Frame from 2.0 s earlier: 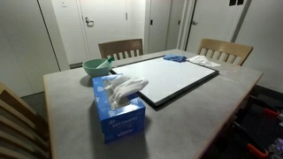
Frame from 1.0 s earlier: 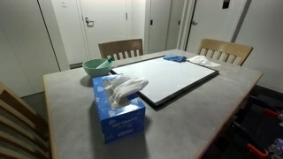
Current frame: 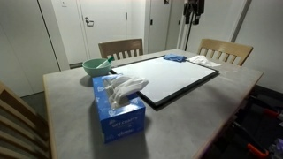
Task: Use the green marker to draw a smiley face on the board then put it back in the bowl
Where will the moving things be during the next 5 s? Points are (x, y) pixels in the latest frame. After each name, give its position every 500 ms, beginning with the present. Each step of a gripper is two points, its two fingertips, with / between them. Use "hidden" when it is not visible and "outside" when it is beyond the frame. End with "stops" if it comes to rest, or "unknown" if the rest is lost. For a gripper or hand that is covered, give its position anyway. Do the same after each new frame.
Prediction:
gripper: (187, 24)/(196, 24) (174, 26)/(183, 26) (170, 25)/(179, 26) (150, 32)/(156, 34) (131, 39)/(138, 43) (123, 44)/(130, 47) (123, 45)/(129, 48) (122, 52)/(127, 55) (120, 56)/(123, 59) (115, 57)/(119, 61) (111, 58)/(116, 64)

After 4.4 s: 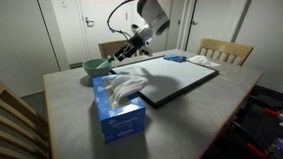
gripper: (116, 57)/(120, 61) (112, 58)/(117, 63) (108, 57)/(113, 63) (104, 54)/(109, 59) (101, 58)/(106, 63) (103, 58)/(107, 62) (104, 59)/(108, 63) (105, 60)/(110, 64) (105, 62)/(107, 64) (106, 65)/(108, 66) (106, 66)/(107, 67)

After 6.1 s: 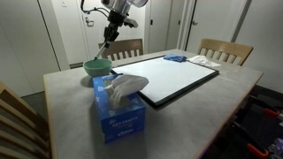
green marker: (102, 50) (115, 42) (129, 42) (140, 48) (141, 49) (140, 49) (143, 49) (151, 47) (151, 45) (144, 47) (145, 51)
gripper: (105, 47)/(106, 48) (118, 36)/(118, 37) (131, 35)/(132, 36) (142, 43)/(142, 43) (143, 45)/(143, 46) (142, 45)/(143, 46) (141, 46)/(141, 47) (152, 43)/(151, 44) (153, 40)/(152, 41) (146, 43)/(144, 43) (146, 48)/(144, 49)

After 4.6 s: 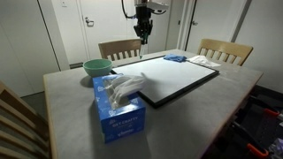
green marker: (142, 48) (145, 52) (147, 52) (148, 52) (149, 52) (148, 54) (147, 57) (148, 58) (149, 59) (150, 55) (151, 52)
gripper: (145, 43)/(143, 44) (147, 49)/(145, 50) (148, 49)/(146, 51) (151, 50)/(148, 50) (153, 49)/(151, 49) (151, 52)/(149, 52) (150, 54)/(148, 55) (150, 55)/(148, 55) (152, 55)/(150, 56) (153, 56)/(151, 56) (153, 48)/(151, 49)

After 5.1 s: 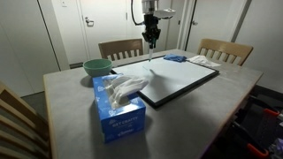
green marker: (151, 52) (155, 52) (153, 53) (152, 54) (150, 56) (150, 56) (151, 57) (152, 58) (153, 58) (153, 58) (154, 55)
gripper: (153, 48)/(151, 48) (157, 48)/(155, 49) (156, 49)/(154, 50) (154, 51)/(152, 52) (152, 53)/(150, 53) (152, 53)/(150, 54) (153, 53)/(151, 54) (155, 54)/(153, 55) (155, 54)/(153, 55) (156, 54)/(154, 55) (156, 51)/(154, 52)

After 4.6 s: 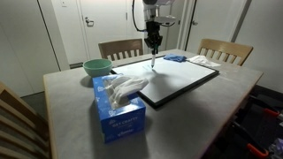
green marker: (153, 57) (154, 55) (150, 56) (148, 57) (147, 58) (147, 60) (147, 61) (149, 61) (150, 62) stops
gripper: (156, 54)/(154, 54) (156, 51)/(154, 51) (153, 51)/(151, 52) (150, 52)/(148, 52) (149, 54)/(148, 54) (149, 56)/(148, 57) (149, 56)/(148, 57) (151, 57)/(150, 57) (153, 57)/(151, 58) stops

